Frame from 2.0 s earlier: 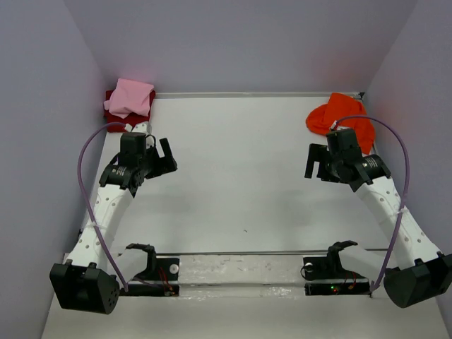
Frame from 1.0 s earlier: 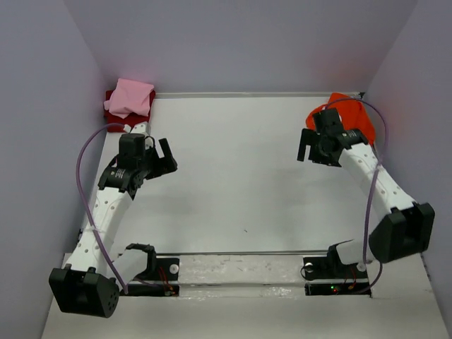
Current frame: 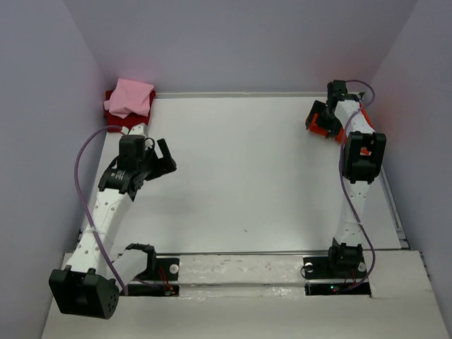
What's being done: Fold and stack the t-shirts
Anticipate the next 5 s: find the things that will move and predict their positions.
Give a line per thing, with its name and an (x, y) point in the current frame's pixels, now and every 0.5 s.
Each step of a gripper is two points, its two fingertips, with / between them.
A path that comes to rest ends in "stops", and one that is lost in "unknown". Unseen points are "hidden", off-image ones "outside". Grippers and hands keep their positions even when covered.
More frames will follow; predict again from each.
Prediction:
orange t-shirt: (343, 123) (343, 123) (343, 124) (311, 140) (233, 177) (221, 198) (225, 203) (222, 208) stops
robot's left gripper: (152, 171)/(174, 164) (153, 172)/(175, 164) (153, 173)/(175, 165) (153, 172)/(175, 165) (152, 170)/(174, 163) (157, 169)/(179, 162) (172, 175)/(190, 167) (175, 176)/(194, 168) (183, 189)/(199, 181) (186, 185)/(201, 177) (195, 182)/(195, 182)
robot's right gripper: (310, 129)/(328, 136) (319, 128)/(322, 129) (321, 130)/(321, 130) (283, 142)/(283, 142) (239, 150)/(239, 150) (253, 153)/(253, 153) (253, 154)/(253, 154) (288, 189)/(288, 189) stops

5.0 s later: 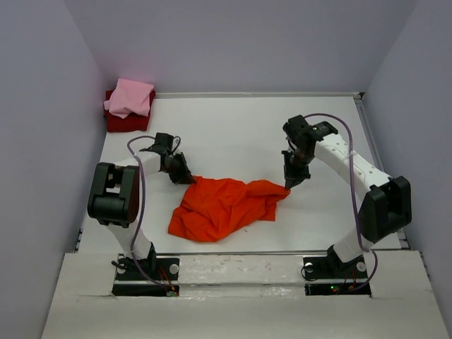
orange t-shirt: (222, 207) (215, 203) (214, 201) (214, 201) (214, 201) (214, 201) (215, 198) (218, 192) (217, 182) (214, 166) (210, 148)
robot's left gripper: (194, 182)/(194, 182) (178, 158)/(178, 158) (177, 154)/(177, 154) (177, 155)/(177, 155) (177, 153)/(177, 153) (177, 153)/(177, 153) (177, 153)/(177, 153) (176, 153)/(176, 153) (164, 146)/(164, 146) (162, 146)/(162, 146) (146, 119)/(146, 119)
robot's right gripper: (287, 189)/(287, 189) (290, 222)/(312, 226) (264, 184)/(282, 190) (249, 182)/(264, 189) (248, 190)/(259, 194) (249, 198)/(259, 200) (255, 193)/(255, 193) (245, 161)/(245, 161) (234, 148)/(234, 148) (241, 135)/(241, 135) (258, 109)/(258, 109)

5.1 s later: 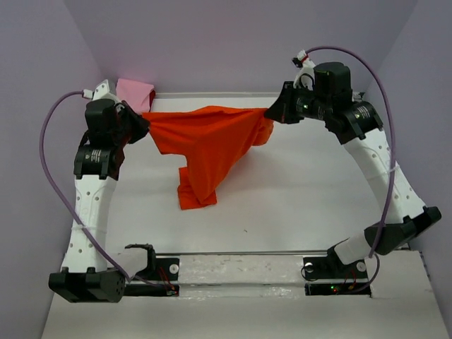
orange t-shirt: (209, 145) (232, 161) (214, 182) (239, 203) (245, 197) (247, 194) (247, 196) stops
robot's left gripper: (148, 121)/(148, 121) (139, 133)/(139, 133) (103, 117)/(103, 117) (199, 108)/(199, 108) (248, 91)/(248, 91) (264, 97)/(264, 97) (256, 102)/(272, 99) (228, 110)/(247, 103) (191, 149)/(206, 135) (186, 182)/(198, 164) (170, 179)/(179, 159)
robot's right gripper: (265, 112)/(265, 112) (295, 138)/(295, 138) (297, 151)/(297, 151) (304, 161)/(304, 161) (307, 176)/(307, 176) (302, 173)/(302, 173) (292, 164)/(317, 166) (285, 136)/(300, 146) (275, 130)/(287, 140) (280, 131)/(292, 141) (281, 136)/(293, 145)

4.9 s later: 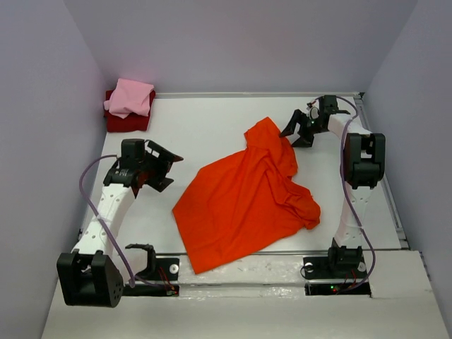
orange t-shirt: (246, 198) (246, 198) (246, 198) (246, 199) (246, 199) (246, 198) (247, 198) (245, 196) (239, 192) stops
robot's left gripper: (172, 178)/(181, 159) (164, 188)/(172, 168) (167, 207)/(175, 187) (169, 218)/(177, 199) (162, 209)/(171, 191) (170, 220)/(179, 204) (183, 208)/(183, 208) (176, 179)/(176, 179) (175, 170)/(175, 170) (172, 177)/(184, 166) (171, 186)/(178, 172)
robot's right gripper: (281, 136)/(292, 145) (287, 136)/(297, 145) (281, 137)/(289, 144) (279, 146)/(279, 146) (279, 144)/(279, 144) (278, 142)/(278, 142) (278, 142)/(278, 142) (282, 146)/(282, 146) (299, 135)/(299, 135) (298, 139)/(298, 139) (297, 139)/(297, 139)

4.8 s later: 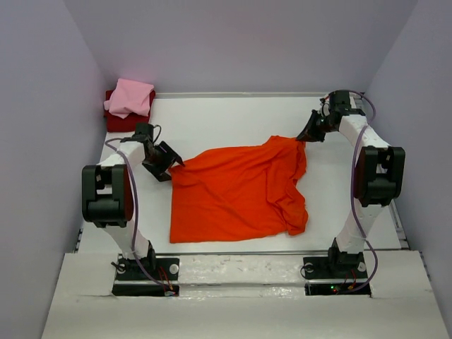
robot's left gripper: (173, 178)/(184, 166) (170, 179)/(175, 164) (169, 173)/(172, 159) (172, 174)/(174, 160) (176, 166)/(176, 153) (173, 153)/(173, 141) (171, 154)/(172, 142) (170, 169)/(174, 157) (180, 167)/(182, 155) (182, 155)/(183, 147) (183, 152)/(183, 152)

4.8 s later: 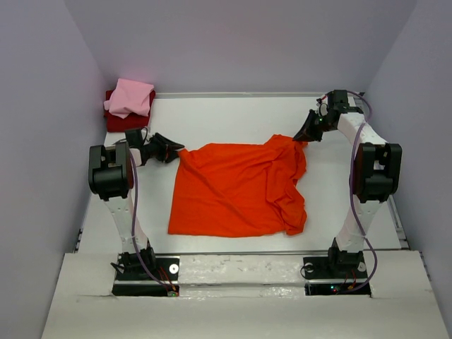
orange t-shirt: (239, 188) (233, 182) (227, 177) (223, 171) (225, 171) (232, 185) (237, 189) (232, 157) (226, 128) (220, 171) (227, 239)
robot's left gripper: (182, 152)/(183, 147) (183, 153)/(183, 153) (172, 122)/(172, 122) (173, 126)/(173, 126) (164, 100)/(164, 100) (167, 146)/(167, 146) (159, 129)/(159, 129) (159, 116)/(159, 116) (153, 77)/(153, 77) (149, 120)/(149, 120) (127, 157)/(127, 157)
robot's right gripper: (294, 139)/(294, 139) (294, 140)/(294, 140) (294, 140)/(294, 140) (294, 136)/(294, 136) (294, 133)/(294, 133) (299, 151)/(299, 151) (302, 156)/(302, 156) (293, 128)/(293, 128) (298, 95)/(298, 95) (305, 137)/(305, 137) (327, 179)/(327, 179)

